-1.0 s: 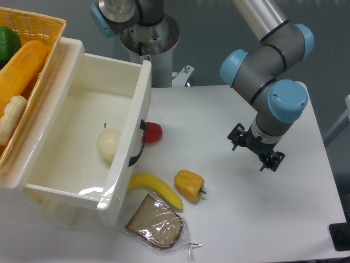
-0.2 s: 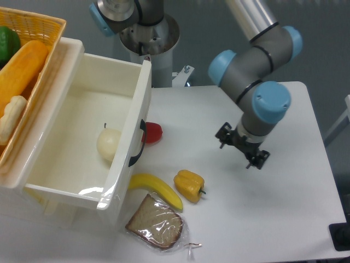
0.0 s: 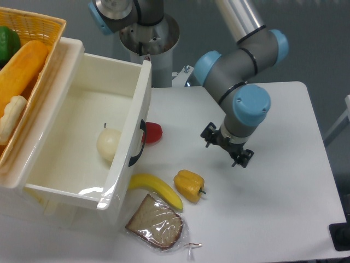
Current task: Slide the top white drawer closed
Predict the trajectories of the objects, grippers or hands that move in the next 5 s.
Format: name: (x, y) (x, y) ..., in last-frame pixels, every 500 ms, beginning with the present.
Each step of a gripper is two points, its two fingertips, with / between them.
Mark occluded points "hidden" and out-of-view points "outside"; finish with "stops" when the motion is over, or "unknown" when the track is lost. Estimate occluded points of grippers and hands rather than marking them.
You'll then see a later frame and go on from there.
white drawer with black handle: (89, 133) (89, 133) (89, 133) (89, 133) (87, 132) (79, 130) (68, 127) (55, 125) (43, 122) (37, 121) (37, 121)
pale pear: (110, 144) (110, 144) (110, 144) (110, 144) (109, 143) (100, 140) hidden hidden hidden hidden hidden
gripper: (233, 161)/(209, 144) (210, 168)/(195, 160) (177, 172)/(177, 172) (152, 153)/(152, 153) (142, 149)/(142, 149) (137, 144)/(137, 144) (124, 142)/(124, 142) (106, 140)/(106, 140) (86, 138)/(86, 138) (79, 136)/(78, 136) (138, 159)/(107, 141)

